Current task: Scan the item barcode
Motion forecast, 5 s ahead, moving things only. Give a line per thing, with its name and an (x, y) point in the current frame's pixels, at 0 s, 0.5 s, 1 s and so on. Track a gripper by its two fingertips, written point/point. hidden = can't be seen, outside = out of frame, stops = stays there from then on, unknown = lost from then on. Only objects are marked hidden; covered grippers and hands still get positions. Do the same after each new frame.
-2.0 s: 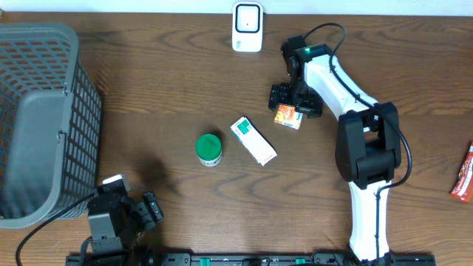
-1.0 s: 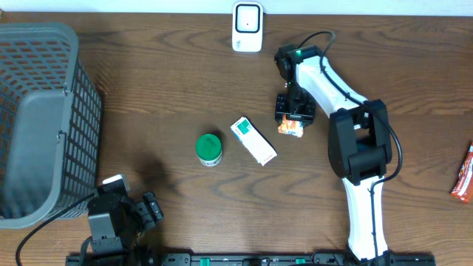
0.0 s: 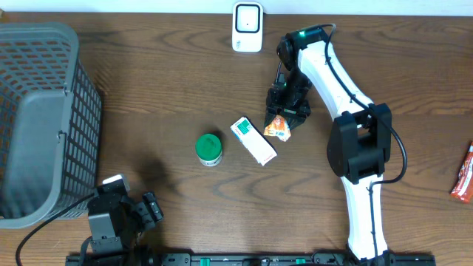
small orange packet: (278, 128) (270, 97) (263, 69) hidden hidden hidden hidden hidden (448, 113) hidden hidden
robot's right gripper: (266, 128)/(282, 131) (254, 97)/(269, 99) (253, 49)/(268, 50) (255, 4)/(271, 5) (246, 1)/(262, 2) (240, 4)/(258, 4) (245, 12)/(262, 11) (290, 28)/(306, 27) (431, 81)/(447, 88) (455, 118)/outside (392, 37)/(425, 64)

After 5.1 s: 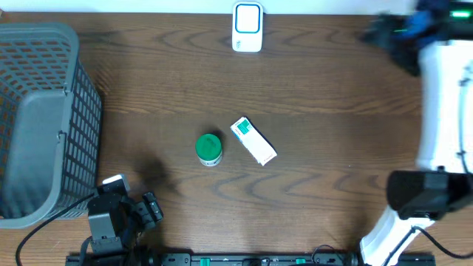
robot's right gripper: (348, 43)/(385, 62) (245, 115)/(279, 110) (243, 149)/(274, 139) (259, 143)/(277, 139) (276, 137)/(280, 136) (274, 152)/(274, 152) (258, 161)/(258, 161) (269, 152)/(269, 152) (252, 109)/(252, 109) (231, 113)/(231, 113) (247, 122)/(247, 122)

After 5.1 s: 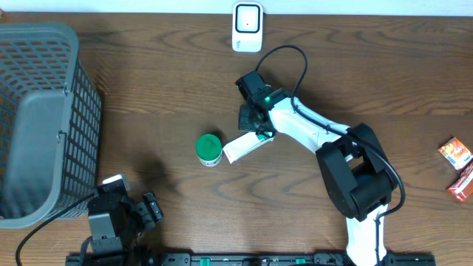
white and green box: (248, 144) (248, 142) (248, 142) (248, 142) (248, 141) (247, 137) (246, 136) (247, 138) (248, 140) (250, 142) (255, 134)
robot's right gripper: (252, 124)/(252, 124) (268, 122)/(274, 122) (266, 132)/(290, 121) (250, 148)/(268, 122) (254, 154)/(267, 131) (257, 147)/(263, 135) (252, 144)/(262, 130) (252, 145)/(263, 130) (256, 139)/(261, 133) (259, 156)/(264, 150) (262, 144)/(266, 141)

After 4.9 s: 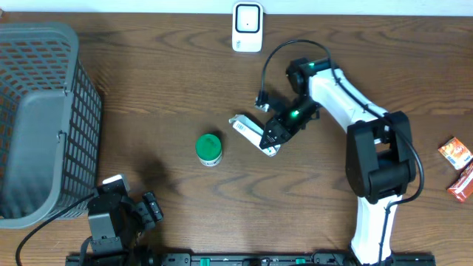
white and green box: (255, 135) (255, 129) (264, 95) (277, 41) (270, 15) (260, 12) (262, 21) hidden hidden (444, 130) hidden
robot's right gripper: (262, 146)/(266, 143) (262, 141)/(266, 138) (267, 112)/(274, 110) (280, 54)/(290, 51) (277, 25)/(287, 21) (272, 31)/(278, 25) (273, 32)/(278, 25) (303, 38)/(308, 31) (395, 88)/(404, 84) (433, 135)/(457, 143) (392, 79)/(425, 97)

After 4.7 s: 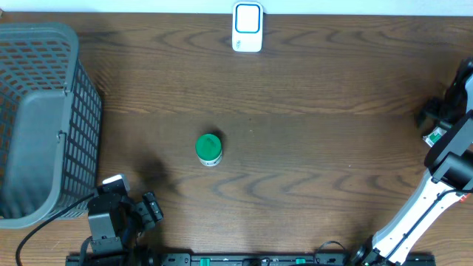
jar with green lid: (209, 150) (209, 150) (209, 150) (209, 150) (209, 150) (209, 150) (209, 150) (209, 150) (209, 150) (214, 150) (241, 144)
robot's right gripper: (422, 125)/(446, 137) (341, 65)/(373, 77) (221, 103)/(255, 107) (201, 132)/(237, 140) (194, 137)/(228, 146) (193, 142)/(226, 151) (193, 150)/(226, 160) (192, 147)/(224, 157) (200, 151)/(223, 159) (200, 153)/(220, 159) (229, 144)/(250, 151)

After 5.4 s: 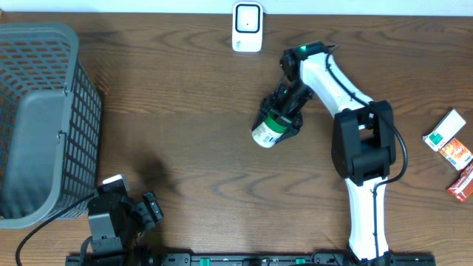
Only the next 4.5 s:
jar with green lid: (270, 130) (267, 110) (259, 61) (232, 61) (227, 61) (227, 59) (229, 59) (231, 59) (238, 68) (248, 107)
robot's right gripper: (254, 130)/(273, 141) (256, 122)/(273, 133) (246, 51)/(266, 56) (241, 30)/(272, 31) (213, 50)/(245, 45) (220, 64)/(251, 58) (222, 59)/(245, 55) (223, 66)/(247, 61) (228, 69)/(246, 65) (247, 127)/(266, 124)

